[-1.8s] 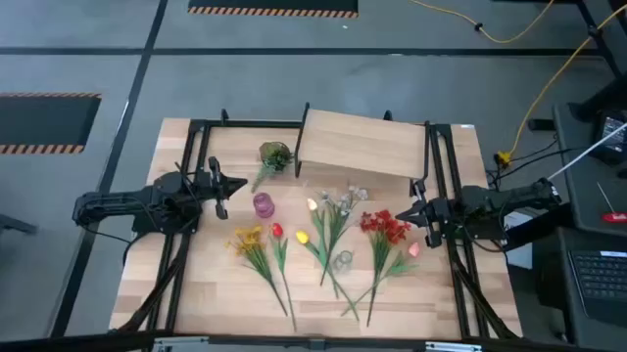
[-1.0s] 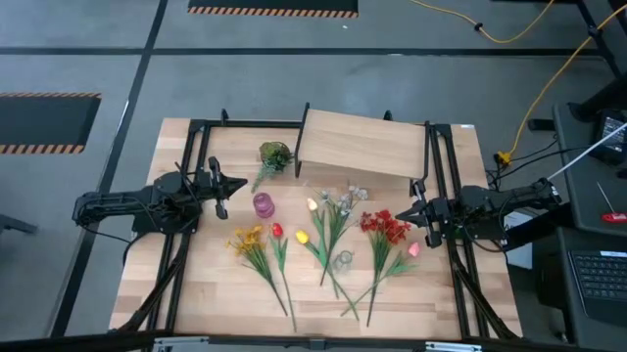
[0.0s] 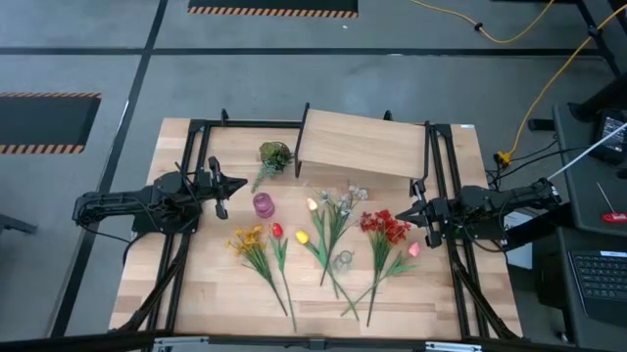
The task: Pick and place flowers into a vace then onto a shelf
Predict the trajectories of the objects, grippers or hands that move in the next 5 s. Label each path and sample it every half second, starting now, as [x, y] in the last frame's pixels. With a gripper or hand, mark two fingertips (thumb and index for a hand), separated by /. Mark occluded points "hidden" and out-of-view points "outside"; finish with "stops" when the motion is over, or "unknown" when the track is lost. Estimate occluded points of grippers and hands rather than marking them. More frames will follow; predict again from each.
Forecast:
robot's left gripper: [248, 181]/[248, 181] [248, 181]/[248, 181] [248, 181]/[248, 181] [248, 181]/[248, 181] [248, 181]/[248, 181] [247, 179]/[247, 180] [247, 181]/[247, 181] [249, 186]/[249, 187] [257, 188]/[257, 188] [262, 182]/[262, 182] [269, 203]/[269, 203]
robot's right gripper: [396, 218]/[396, 218] [396, 218]/[396, 218] [396, 218]/[396, 218] [396, 218]/[396, 218] [395, 213]/[395, 212] [395, 213]/[395, 213] [395, 213]/[395, 212] [395, 213]/[395, 213] [389, 206]/[389, 206] [386, 203]/[386, 202] [385, 203]/[385, 202]

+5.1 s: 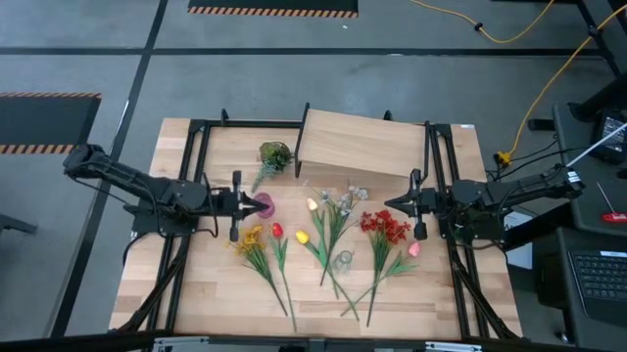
robot's left gripper: [270, 207]/[270, 207] [279, 218]/[279, 218] stops
robot's right gripper: [384, 205]/[384, 204] [377, 207]/[377, 207] [372, 235]/[372, 235] [373, 254]/[373, 253] [379, 273]/[379, 273] [379, 273]/[379, 272] [384, 265]/[385, 261] [385, 278]/[386, 270] stops

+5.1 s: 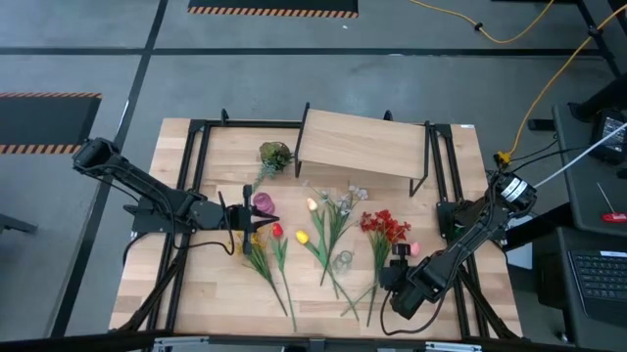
pink tulip: [391, 271] [391, 271] [391, 273] [391, 274] [392, 273] [392, 271] [392, 271] [393, 268] [383, 253] [370, 231] [356, 215]
cream white tulip: [320, 236] [320, 236] [320, 236] [320, 236] [320, 236] [317, 218] [312, 193] stops
hand on the left: outside outside outside outside outside outside outside outside [163, 19]/[162, 14] [221, 10]/[214, 10] outside
hand on the right: outside outside outside outside outside outside outside [114, 153]/[118, 163] [263, 53]/[261, 65] [342, 31]/[337, 45] outside
robot's left gripper: [280, 218]/[280, 219] [280, 218]/[280, 219] [280, 218]/[280, 219] [280, 218]/[280, 219] [280, 218]/[280, 219] [280, 218]/[280, 219] [280, 218]/[280, 219] [281, 218]/[281, 218] [281, 216]/[281, 217] [282, 211]/[282, 215] [288, 199]/[289, 207]
robot's right gripper: [387, 280]/[387, 273] [385, 278]/[385, 271] [385, 280]/[385, 273] [387, 281]/[387, 274] [389, 278]/[390, 271] [389, 276]/[389, 274] [396, 270]/[396, 270] [387, 275]/[387, 275] [375, 255]/[375, 255] [361, 231]/[361, 231] [346, 213]/[346, 213]

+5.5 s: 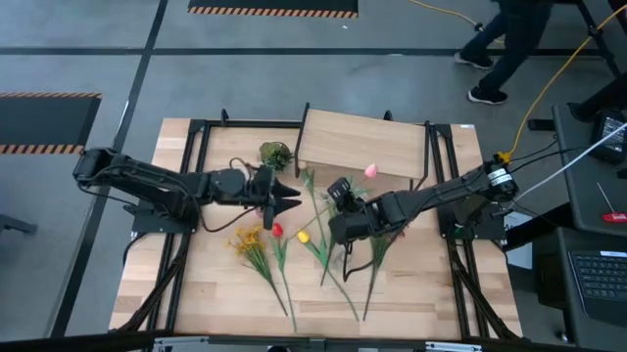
pink tulip: [342, 198] [335, 195] [327, 191] [321, 187] [320, 186] [319, 184] [317, 182] [315, 181] [313, 179] [295, 185] [282, 179]
robot's left gripper: [302, 194]/[303, 202] [311, 196]/[311, 203] [309, 197]/[310, 203] [308, 198]/[309, 204] [309, 195]/[309, 201] [309, 196]/[309, 199] [308, 195]/[309, 196] [310, 187]/[310, 187] [301, 187]/[301, 187] [283, 193]/[283, 193] [274, 188]/[274, 188]
robot's right gripper: [336, 201]/[335, 201] [324, 196]/[324, 196] [316, 196]/[316, 196] [314, 196]/[314, 196] [311, 193]/[311, 193] [312, 190]/[312, 190] [311, 193]/[309, 191] [314, 206]/[310, 200] [331, 222]/[331, 221] [334, 214]/[334, 214] [349, 206]/[349, 206]

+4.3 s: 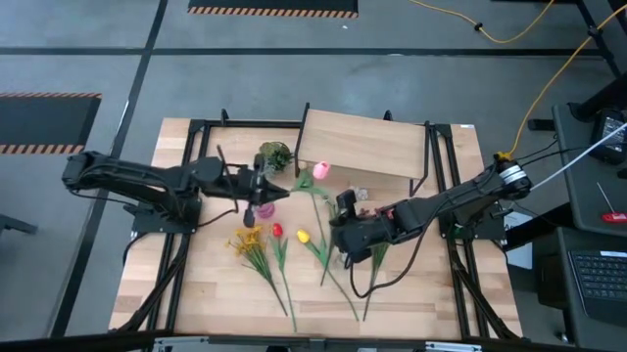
pink tulip: [302, 186] [284, 183] [279, 174] [275, 167] [277, 166] [276, 162] [270, 165] [271, 169] [269, 173] stops
robot's left gripper: [290, 193]/[290, 194] [276, 189]/[276, 190] [271, 180]/[271, 180] [272, 177]/[272, 177] [274, 179]/[274, 179] [272, 172]/[272, 173] [263, 175]/[263, 175] [266, 180]/[266, 182] [265, 178]/[266, 183] [262, 175]/[264, 182] [263, 209]/[263, 211]
robot's right gripper: [330, 222]/[330, 222] [346, 210]/[346, 210] stops

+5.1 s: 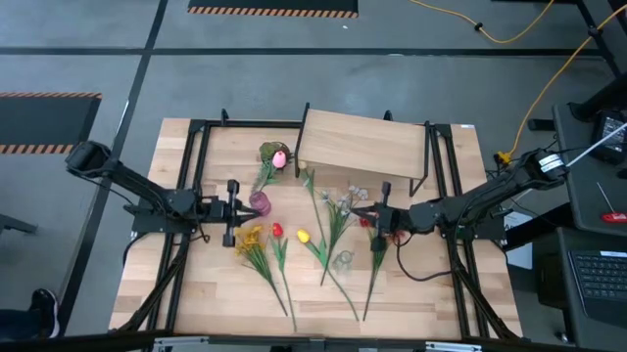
red flower bunch: [380, 241] [380, 241] [380, 241] [380, 241] [380, 241] [380, 241] [380, 240] [381, 236] [379, 223] [377, 211] [375, 202]
robot's left gripper: [263, 214]/[263, 214] [268, 230]/[268, 230] [271, 236]/[271, 237] [271, 236]/[271, 237] [271, 236]/[271, 237] [271, 236]/[271, 237] [271, 236]/[271, 237] [271, 236]/[271, 236] [271, 235]/[271, 235] [271, 233]/[271, 233] [273, 221]/[273, 225]
robot's right gripper: [350, 210]/[350, 210] [350, 223]/[350, 223] [364, 248]/[364, 248] [377, 262]/[377, 261] [375, 269]/[382, 267] [372, 270]/[383, 267] [370, 264]/[381, 262] [382, 264]/[384, 264] [395, 259]/[396, 259] [393, 240]/[394, 240] [392, 223]/[393, 222]

